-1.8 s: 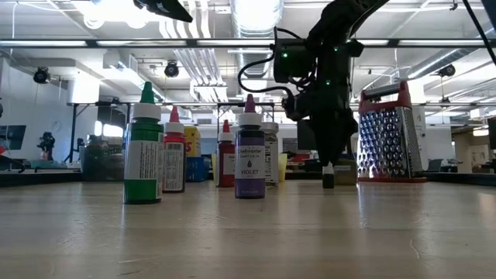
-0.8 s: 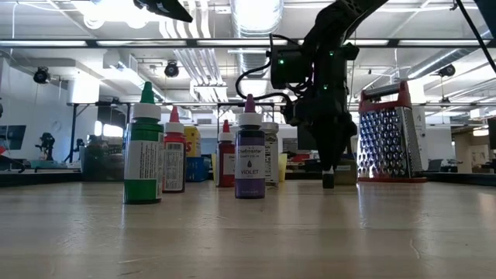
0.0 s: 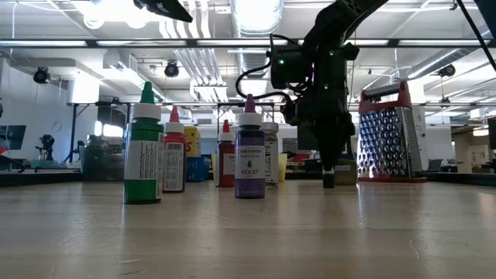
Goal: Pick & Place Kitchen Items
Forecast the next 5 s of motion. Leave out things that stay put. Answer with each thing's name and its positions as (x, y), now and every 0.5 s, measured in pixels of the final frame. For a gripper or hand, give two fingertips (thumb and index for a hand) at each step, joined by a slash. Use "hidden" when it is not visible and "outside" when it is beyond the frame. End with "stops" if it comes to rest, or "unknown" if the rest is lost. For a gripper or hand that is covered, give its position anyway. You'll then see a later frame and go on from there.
small dark bottle with white cap: (328, 176) (313, 150) (296, 130) (280, 116) (274, 122) hidden hidden hidden hidden hidden hidden
human hand: outside outside outside outside outside outside (482, 27)/(337, 68) (456, 17)/(338, 40) (430, 6)/(339, 12) outside outside
robot's right gripper: (327, 170)/(329, 170) (318, 154)/(320, 155) (285, 105)/(287, 106) (288, 117)/(288, 118) (274, 128)/(274, 128) (273, 146)/(273, 146) (276, 157)/(276, 157) (277, 159)/(277, 159) (276, 159)/(276, 160) (274, 150)/(274, 151) (291, 121)/(293, 125)

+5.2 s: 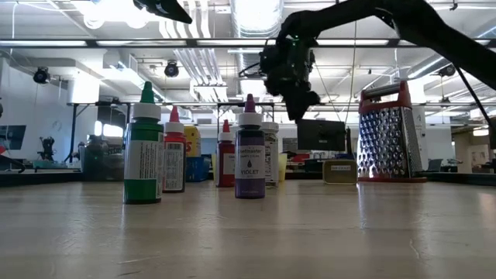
smoked paprika tin: (339, 171) (339, 171) (339, 171) (339, 171) (339, 171) (339, 171) (339, 171) (340, 171) (325, 159) (318, 133) (310, 137)
robot's right gripper: (292, 119)/(297, 122) (306, 121)/(328, 127) (321, 143)/(359, 143) (319, 150)/(357, 151) (321, 159)/(358, 162) (323, 176)/(360, 177) (322, 176)/(359, 178) (325, 176)/(352, 178) (306, 156)/(333, 160) (302, 120)/(331, 129) (302, 92)/(332, 105)

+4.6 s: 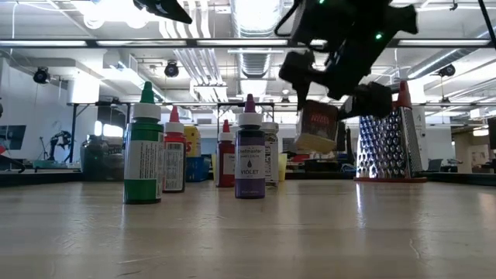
smoked paprika tin: (317, 127) (309, 140) (300, 152) (291, 162) (285, 163) stops
robot's right gripper: (301, 110)/(330, 122) (305, 97)/(335, 111) (287, 127)/(316, 138) (268, 141)/(299, 149) (258, 141)/(292, 149) (255, 142)/(295, 146) (278, 97)/(319, 103) (333, 93)/(353, 109) (351, 103)/(352, 110) (371, 113)/(371, 114) (372, 116)/(372, 116)

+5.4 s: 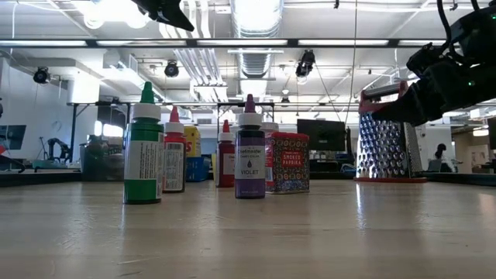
robot's left gripper: (193, 29)/(193, 29) (195, 28)/(196, 28) (198, 30)/(200, 30) (213, 46)/(214, 44) (214, 74)/(215, 73) (219, 78)/(220, 77) (220, 81)/(221, 80) (216, 82)/(221, 75) (214, 91)/(220, 86) (219, 91)/(220, 87) (223, 89)/(224, 88)

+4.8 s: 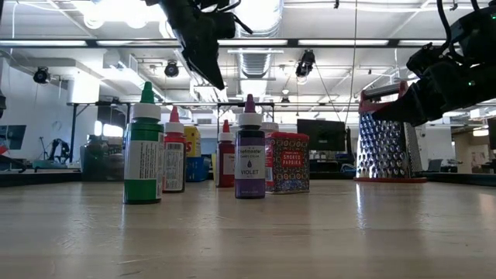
robot's left gripper: (221, 89)/(221, 88) (224, 88)/(224, 87) (220, 93)/(221, 85) (217, 94)/(218, 89) (220, 92)/(221, 88) (223, 108)/(223, 105) (224, 125)/(224, 123) (222, 132)/(223, 129) (225, 138)/(227, 136) (226, 148)/(228, 147) (228, 144)/(230, 142)

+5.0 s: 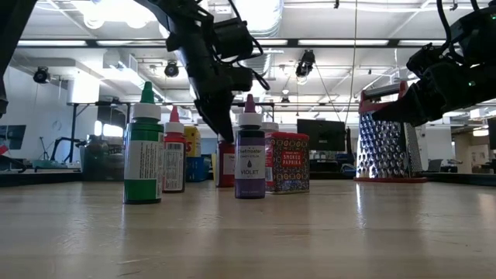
dark red food coloring bottle: (226, 157) (224, 157) (224, 157) (227, 155) (234, 145) hidden hidden hidden hidden hidden hidden
robot's left gripper: (228, 144)/(230, 142) (226, 139)/(228, 137) (224, 139)/(225, 138) (225, 138)/(225, 137) (235, 123)/(236, 122) (247, 92)/(249, 91) (241, 103)/(244, 103) (247, 122)/(250, 121) (247, 136)/(250, 136) (244, 145)/(247, 145) (240, 148)/(245, 148)

